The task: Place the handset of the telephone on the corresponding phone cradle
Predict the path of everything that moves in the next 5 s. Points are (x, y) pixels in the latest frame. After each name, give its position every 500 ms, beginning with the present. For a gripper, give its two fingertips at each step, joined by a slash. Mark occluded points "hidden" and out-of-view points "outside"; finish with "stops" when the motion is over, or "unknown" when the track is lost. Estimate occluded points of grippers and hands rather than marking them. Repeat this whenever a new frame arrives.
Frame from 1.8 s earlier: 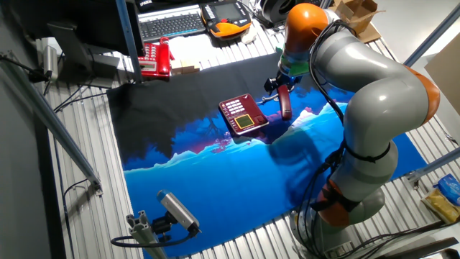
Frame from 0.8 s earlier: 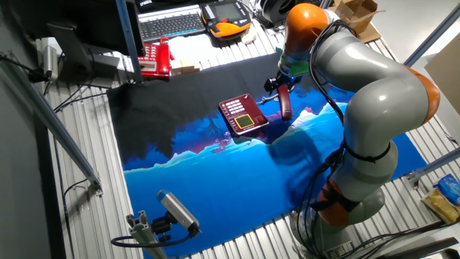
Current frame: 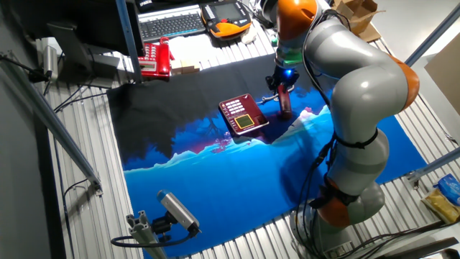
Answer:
gripper: (275, 93)/(283, 91) (278, 93)/(279, 92) (279, 93)/(279, 93) (279, 92)/(279, 92) (279, 93)/(279, 93) (278, 92)/(278, 92) (279, 92)/(279, 92) (279, 92)/(279, 92) (278, 89)/(284, 89) (279, 87)/(290, 88) (279, 88)/(292, 89)

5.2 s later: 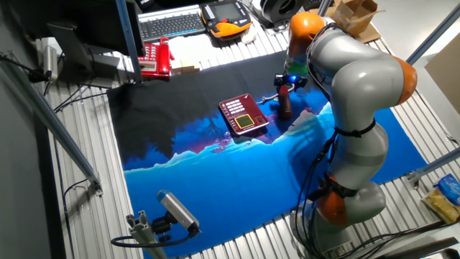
dark red telephone handset: (285, 102) (285, 102) (285, 102) (285, 102) (284, 102) (284, 102) (283, 103) (284, 102) (285, 98) (280, 93) (271, 91)
gripper: (279, 89)/(293, 90) (281, 91)/(295, 93) (279, 95)/(293, 97) (279, 96)/(292, 98) (277, 97)/(291, 98) (278, 99)/(291, 100) (277, 100)/(291, 101) (280, 100)/(289, 101) (281, 96)/(289, 96) (275, 91)/(284, 90) (266, 90)/(276, 89)

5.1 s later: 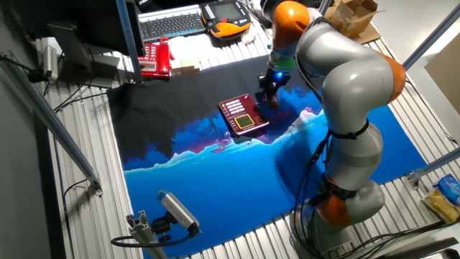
dark red telephone handset: (269, 91) (261, 97) (257, 103) (254, 108) stops
gripper: (265, 91)/(274, 90) (257, 96)/(266, 94) (254, 100)/(263, 98) (252, 104)/(261, 102) (252, 106)/(261, 104) stops

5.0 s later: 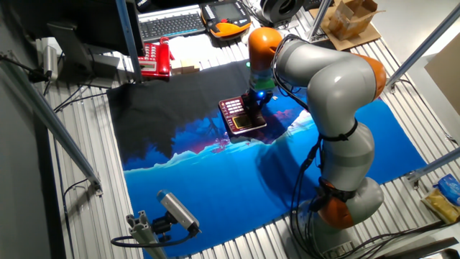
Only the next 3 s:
gripper: (250, 108)/(260, 106) (250, 108)/(260, 106) (250, 108)/(260, 106) (249, 107)/(261, 106) (249, 106)/(263, 104) (258, 100)/(271, 98) (275, 95)/(280, 94)

